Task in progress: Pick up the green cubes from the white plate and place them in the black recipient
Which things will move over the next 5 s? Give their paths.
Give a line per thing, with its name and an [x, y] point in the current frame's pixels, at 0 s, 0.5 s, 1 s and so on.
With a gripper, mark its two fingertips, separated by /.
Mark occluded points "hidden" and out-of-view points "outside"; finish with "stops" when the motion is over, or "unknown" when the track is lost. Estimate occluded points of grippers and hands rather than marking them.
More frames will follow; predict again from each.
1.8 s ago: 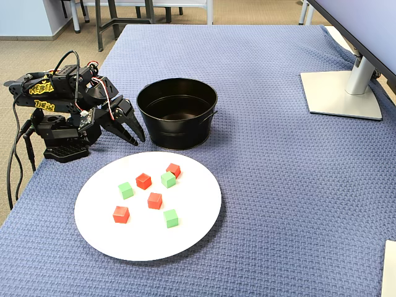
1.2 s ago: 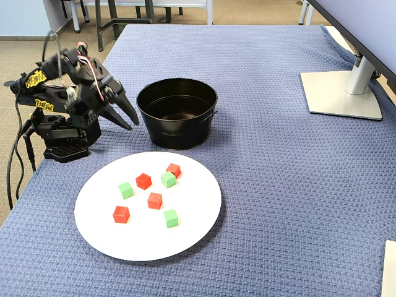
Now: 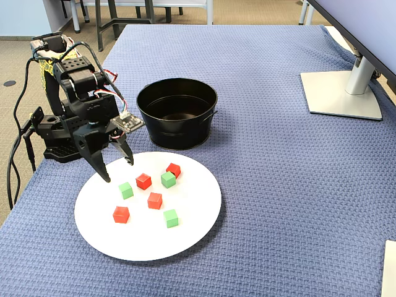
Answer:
green cube: [126, 191] [126, 191] [126, 191] [126, 186] [126, 176] [134, 147] [162, 78] [166, 118] [164, 117] stops
gripper: [111, 183]/[126, 174] [112, 195]/[130, 183] [117, 203]/[135, 190] [121, 203]/[124, 201] [119, 198]/[121, 197] [132, 162]/[135, 161] [162, 88]/[164, 86] [171, 87]/[186, 72] [163, 140]/[185, 129] [154, 177]/[172, 168] [157, 196]/[174, 188]

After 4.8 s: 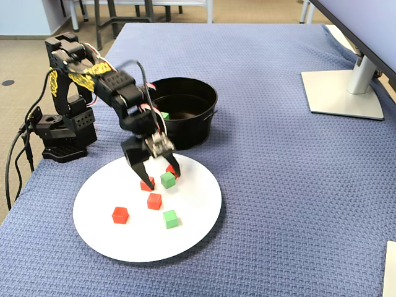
green cube: [168, 179] [168, 179] [168, 179] [167, 180] [170, 149] [172, 136] [175, 127] [178, 119] stops
red cube: [173, 171] [173, 171] [173, 171] [165, 170] [164, 170] [164, 170] [164, 170] [164, 170] [164, 170] hidden hidden
gripper: [157, 191]/[173, 183] [165, 192]/[182, 182] [165, 189]/[182, 179] [163, 188]/[170, 184] [170, 165]/[172, 164] [172, 107]/[174, 106] [171, 89]/[187, 76] [165, 154]/[187, 144] [161, 202]/[181, 198] [160, 216]/[180, 213] [159, 221]/[173, 218]

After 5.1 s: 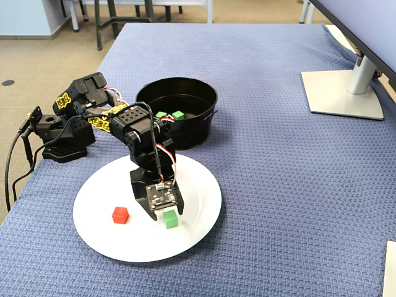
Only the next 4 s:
green cube: [171, 218] [170, 219] [166, 211] [164, 160] [175, 92] [168, 121] stops
gripper: [159, 222]/[173, 218] [165, 227]/[177, 222] [165, 226]/[167, 225] [152, 168]/[155, 167] [176, 88]/[178, 87] [172, 79]/[185, 67] [144, 120]/[145, 120] [137, 148]/[137, 148] unknown

